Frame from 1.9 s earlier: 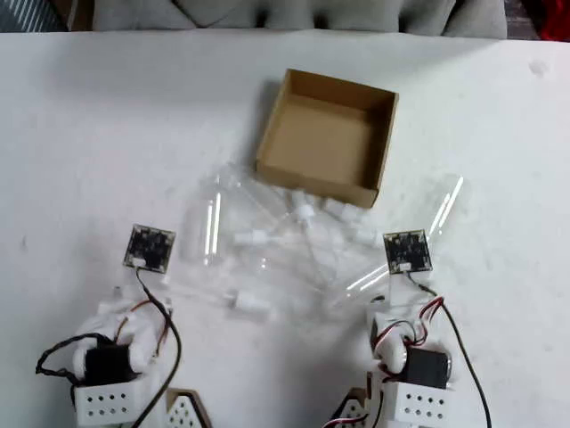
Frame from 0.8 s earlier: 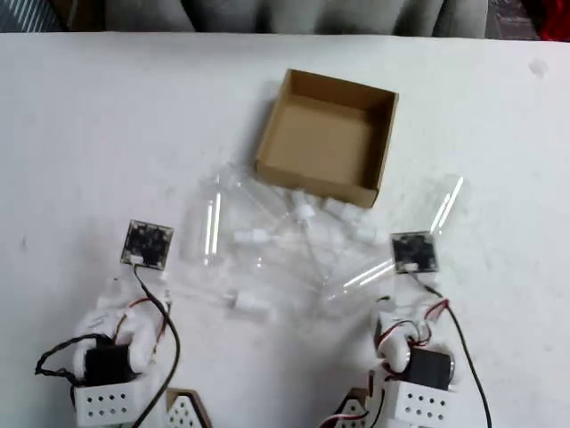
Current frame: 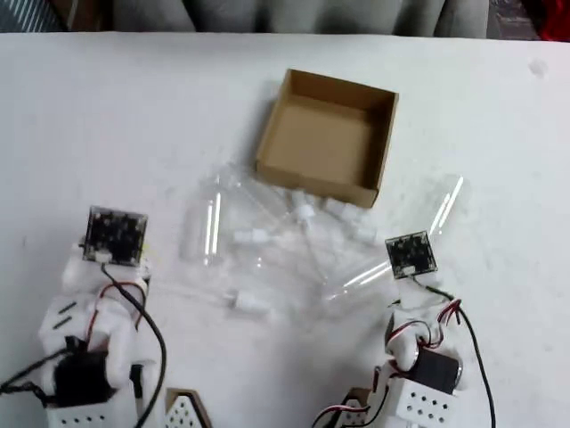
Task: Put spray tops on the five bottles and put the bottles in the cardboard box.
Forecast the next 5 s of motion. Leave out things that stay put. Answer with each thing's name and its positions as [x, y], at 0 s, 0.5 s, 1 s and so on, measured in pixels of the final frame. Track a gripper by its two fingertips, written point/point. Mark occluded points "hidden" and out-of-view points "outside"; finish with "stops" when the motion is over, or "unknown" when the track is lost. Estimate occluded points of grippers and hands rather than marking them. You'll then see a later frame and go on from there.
clear plastic bottle: [203, 223] [203, 223] [203, 223] [203, 223] [202, 223] [198, 222] [193, 221] [188, 220] [183, 218] stops
left gripper: [123, 250]/[142, 251] [154, 222]/[188, 226] [180, 199]/[226, 204] [183, 205]/[242, 213] [183, 210]/[244, 217] [179, 210]/[233, 217] [174, 211]/[222, 217] [169, 211]/[215, 216] [163, 209]/[210, 215] stops
right gripper: [405, 284]/[417, 283] [405, 284]/[417, 283] [405, 284]/[417, 283] [405, 284]/[417, 283] [406, 282]/[420, 280] [407, 276]/[435, 267] [409, 270]/[451, 254] [365, 272]/[407, 239] [299, 300]/[329, 256] [260, 326]/[278, 282] [250, 327]/[262, 291]

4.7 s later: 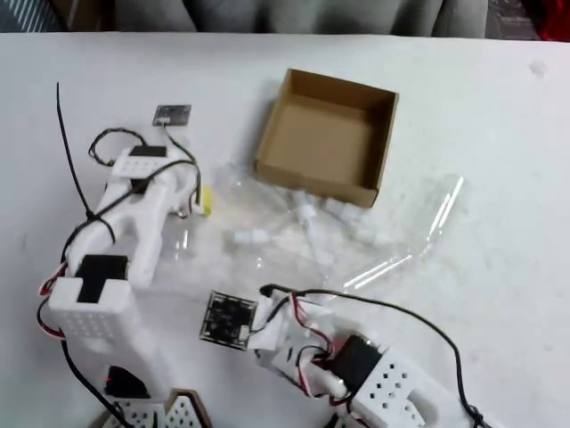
right gripper: [251, 332]/[264, 289] [249, 325]/[261, 292] [248, 317]/[258, 294] [333, 292]/[343, 270] [412, 279]/[419, 258] [479, 284]/[483, 264] [508, 268]/[513, 250] [531, 250]/[544, 240] [542, 250]/[559, 258] [525, 252]/[540, 264] [508, 254]/[520, 269]

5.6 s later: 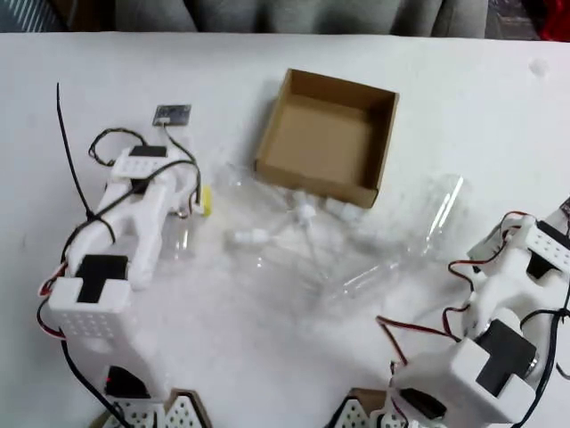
clear plastic bottle: [181, 218] [181, 218] [181, 218] [181, 218] [181, 218] [173, 210] [154, 193] [148, 181] [173, 178] [188, 201] [192, 206]
white spray top with tube: hidden hidden hidden hidden [301, 117] [223, 87] [216, 83] [208, 47] [265, 13] [232, 16] [210, 38]
left gripper: [161, 209]/[208, 214] [161, 209]/[208, 214] [161, 209]/[208, 214] [161, 209]/[208, 214] [161, 209]/[208, 214] [153, 200]/[200, 204] [134, 179]/[184, 182] [128, 164]/[178, 164] [156, 152]/[202, 152] [167, 174]/[224, 175] [173, 179]/[229, 182]
right gripper: [500, 253]/[511, 267] [508, 249]/[520, 263] [525, 235]/[538, 249] [450, 170]/[476, 170] [277, 120]/[315, 102] [195, 82]/[232, 58] [188, 78]/[224, 57] [182, 40]/[221, 30] [244, 0]/[287, 0] [187, 0]/[236, 0] [174, 27]/[218, 22]

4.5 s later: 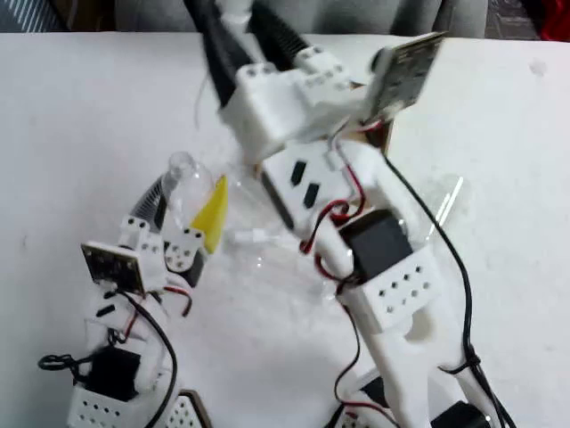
clear plastic bottle: [188, 201] [192, 206] [197, 210] [197, 210] [197, 210] [196, 210] [183, 203] [186, 207] [188, 211] [183, 199] [175, 177]
white spray top with tube: [232, 16] [210, 38] [189, 61] [182, 74] [173, 85] [159, 143] [169, 153] [176, 162] [180, 166] [171, 149] [154, 120]
left gripper: [167, 174]/[224, 175] [173, 179]/[229, 182] [178, 185]/[234, 190] [178, 185]/[234, 190] [178, 185]/[234, 190] [177, 185]/[232, 190] [161, 183]/[216, 185] [165, 183]/[219, 186] [170, 186]/[220, 190] [169, 176]/[214, 175] [163, 155]/[206, 148]
right gripper: [187, 0]/[236, 0] [174, 27]/[218, 22] [161, 54]/[200, 45] [157, 69]/[194, 59] [152, 85]/[186, 75] [146, 150]/[175, 134] [150, 144]/[181, 133] [182, 134]/[203, 126] [223, 183]/[239, 175] [235, 240]/[250, 230] [223, 256]/[236, 248]

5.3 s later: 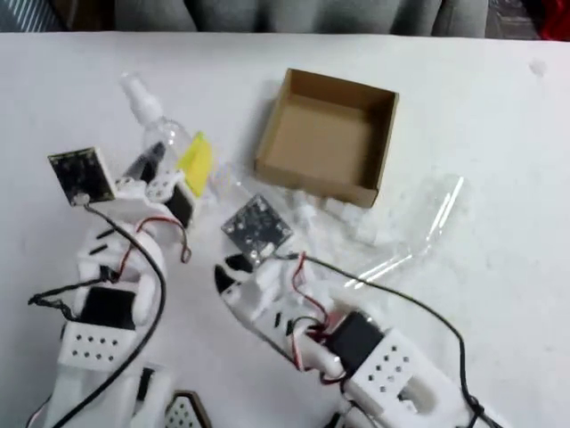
clear plastic bottle: [169, 164] [173, 170] [176, 175] [191, 190] [192, 209] [196, 213] [197, 214] [190, 208] [182, 202] [179, 194] [179, 194]
white spray top with tube: [143, 103] [148, 112] [151, 119] [172, 135] [173, 155] [173, 169] [173, 174] [166, 167] [160, 162] [155, 153] [155, 153]
left gripper: [160, 142]/[200, 132] [164, 150]/[203, 140] [167, 157]/[206, 146] [182, 171]/[221, 164] [182, 187]/[224, 183] [185, 193]/[226, 191] [187, 194]/[227, 193] [179, 190]/[218, 187] [168, 191]/[208, 187] [165, 183]/[205, 177] [165, 183]/[205, 177]
right gripper: [216, 266]/[227, 259] [198, 267]/[208, 259] [184, 263]/[193, 255] [186, 259]/[201, 249] [190, 260]/[206, 246] [197, 258]/[214, 243] [222, 240]/[236, 229] [285, 204]/[298, 198] [343, 183]/[367, 177] [367, 169]/[403, 168] [367, 171]/[399, 171]

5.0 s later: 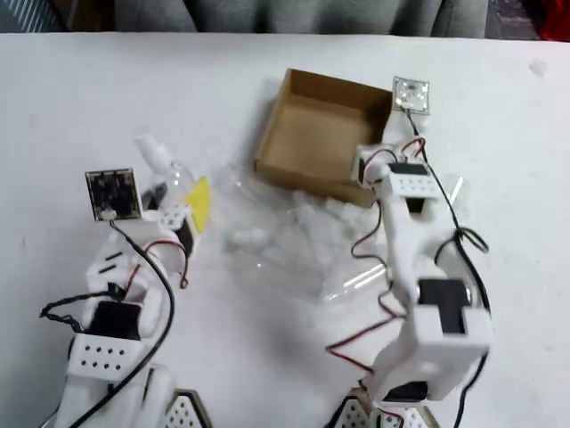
clear plastic bottle: [179, 194] [179, 194] [179, 194] [175, 184] [180, 159] [207, 136] [223, 136] [228, 138] [230, 140] [232, 143] [235, 148]
white spray top with tube: [155, 153] [155, 153] [155, 153] [149, 143] [154, 117] [192, 89] [216, 92] [223, 96] [225, 98] [227, 101] [232, 109]
cardboard box: [327, 137] [305, 147] [282, 162] [270, 181] [272, 180] [274, 179] stops
clear plastic bottle: [252, 196] [240, 213] [226, 236] [214, 260] stops
white spray top with tube: [258, 237] [254, 245] [251, 259] [249, 282] stops
white spray top with tube: [305, 216] [296, 228] [284, 244] [269, 266] stops
left gripper: [165, 183]/[205, 177] [165, 183]/[205, 177] [165, 183]/[205, 177] [162, 168]/[204, 161] [168, 138]/[210, 132] [196, 115]/[234, 111] [210, 116]/[249, 114] [214, 118]/[254, 116] [216, 119]/[256, 119] [217, 121]/[257, 121] [217, 121]/[271, 127]
right gripper: [367, 171]/[399, 171] [351, 174]/[372, 173] [336, 180]/[347, 177] [328, 190]/[340, 185] [331, 185]/[342, 182] [333, 182]/[345, 179] stops

